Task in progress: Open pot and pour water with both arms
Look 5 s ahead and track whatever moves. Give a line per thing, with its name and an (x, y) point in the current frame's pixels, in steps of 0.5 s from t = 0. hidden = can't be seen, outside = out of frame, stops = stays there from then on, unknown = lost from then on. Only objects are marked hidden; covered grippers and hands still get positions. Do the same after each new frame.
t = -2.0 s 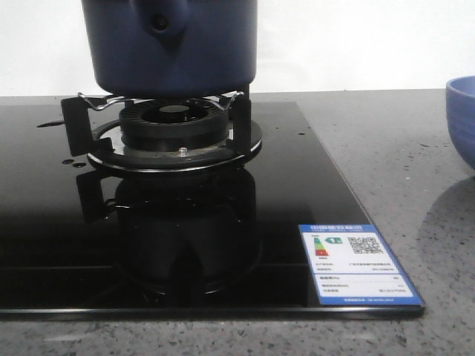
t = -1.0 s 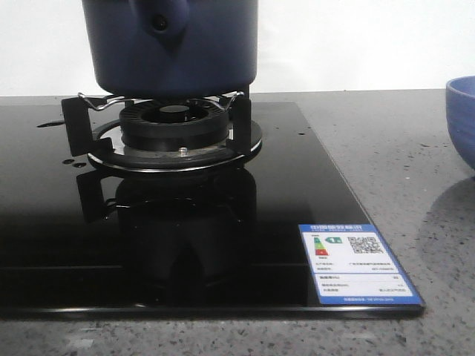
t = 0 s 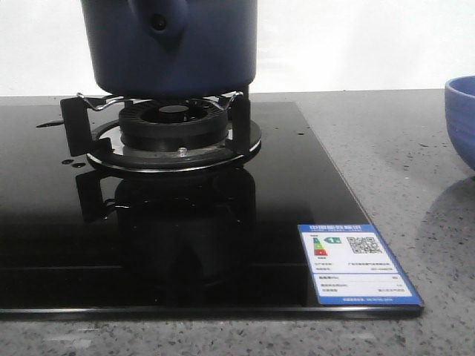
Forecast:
light blue bowl: (462, 119) (462, 119) (451, 116) (464, 1) hidden hidden hidden hidden hidden hidden hidden

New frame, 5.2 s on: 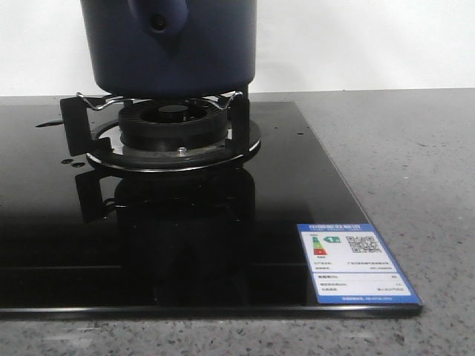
light blue bowl: hidden hidden hidden (449, 41) (448, 114) (451, 122) stops

